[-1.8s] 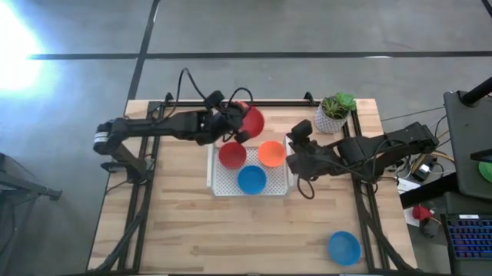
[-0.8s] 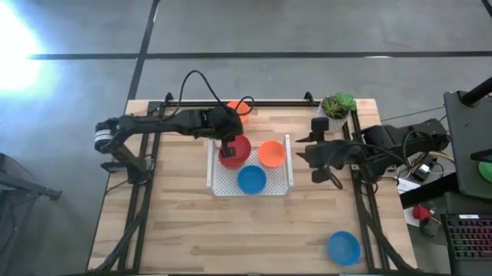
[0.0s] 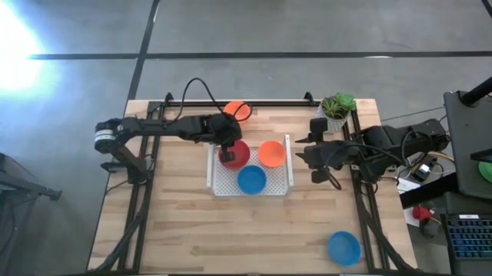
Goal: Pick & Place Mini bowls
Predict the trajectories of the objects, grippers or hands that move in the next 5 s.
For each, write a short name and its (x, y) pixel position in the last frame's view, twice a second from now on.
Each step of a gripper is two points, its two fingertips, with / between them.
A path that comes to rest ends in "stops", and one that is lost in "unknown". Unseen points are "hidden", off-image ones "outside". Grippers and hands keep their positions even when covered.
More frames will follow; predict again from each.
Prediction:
blue bowl: (344, 248) (344, 248) (344, 248) (344, 248) (344, 248) (344, 248) (344, 248) (344, 248) (343, 247) (338, 245) (324, 223)
robot's left gripper: (235, 139)/(236, 140) (237, 135)/(238, 140) (245, 135)/(245, 138) (246, 141)/(246, 141) (236, 154)/(236, 154) (231, 162)/(231, 162) stops
robot's right gripper: (296, 153)/(296, 143) (296, 153)/(296, 143) (296, 153)/(296, 143) (305, 152)/(305, 152) (321, 192)/(321, 192) (333, 224)/(333, 224) (340, 228)/(339, 227) (338, 234)/(336, 228) (337, 234)/(336, 233) (332, 235)/(332, 235) (320, 208)/(320, 208)

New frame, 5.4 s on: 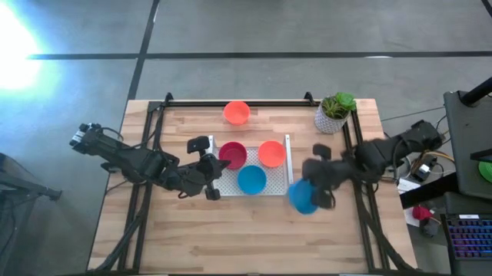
blue bowl: (305, 196) (288, 167) (271, 165) (256, 170) (253, 176) stops
robot's left gripper: (230, 161)/(230, 161) (230, 160)/(230, 160) (223, 153)/(223, 153) (219, 149)/(219, 149) (219, 149)/(219, 149) (218, 148)/(218, 148) (218, 148)/(218, 148) (218, 148)/(218, 148) (215, 138)/(215, 138) (204, 111)/(204, 111) (206, 97)/(206, 97)
robot's right gripper: (304, 182)/(304, 182) (289, 154)/(289, 154) (273, 145)/(273, 145) (258, 156)/(258, 156) (253, 164)/(253, 164) (254, 164)/(254, 164) (254, 165)/(254, 163) (251, 162)/(251, 156) (260, 148)/(260, 148) (266, 140)/(266, 140) (275, 136)/(275, 136)

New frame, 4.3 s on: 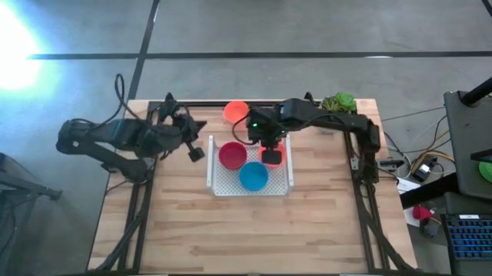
robot's left gripper: (206, 122)/(206, 122) (203, 101)/(203, 101) (215, 98)/(215, 98) (232, 101)/(235, 105) (237, 109)/(240, 113) (241, 114)/(243, 117) (243, 115)/(245, 118) (242, 116)/(245, 119) (243, 117)/(245, 121) (241, 119)/(243, 122) (241, 119)/(241, 119)
robot's right gripper: (263, 144)/(263, 144) (269, 136)/(269, 136) (283, 135)/(283, 135) stops

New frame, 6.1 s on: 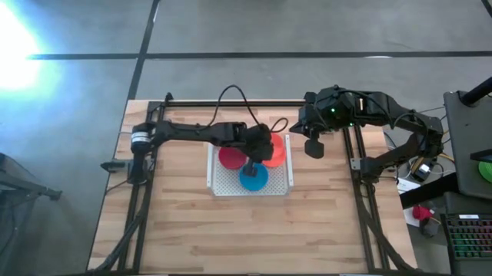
robot's left gripper: (266, 158)/(266, 158) (269, 161)/(269, 161) (269, 163)/(269, 163) (270, 159)/(269, 162) (266, 152)/(266, 153) (250, 143)/(250, 143) (219, 141)/(219, 141) (198, 140)/(198, 140) (184, 137)/(184, 137) (171, 137)/(171, 137) (175, 138)/(175, 138)
robot's right gripper: (290, 131)/(290, 131) (290, 131)/(290, 131) (290, 131)/(290, 131) (290, 131)/(290, 131) (291, 131)/(291, 131) (294, 140)/(294, 140) (305, 141)/(305, 141) (317, 145)/(317, 145) (331, 145)/(331, 145) (339, 146)/(339, 146) (347, 144)/(347, 144)

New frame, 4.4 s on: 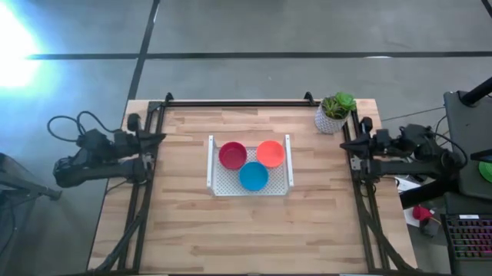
robot's left gripper: (174, 137)/(174, 137) (174, 137)/(174, 137) (177, 139)/(177, 139) (187, 144)/(187, 144) (191, 147)/(191, 147) (193, 149)/(193, 149) stops
robot's right gripper: (338, 146)/(338, 146) (346, 144)/(346, 144) (345, 145)/(345, 145) (331, 149)/(331, 149) (317, 156)/(317, 156) (310, 161)/(310, 161) stops

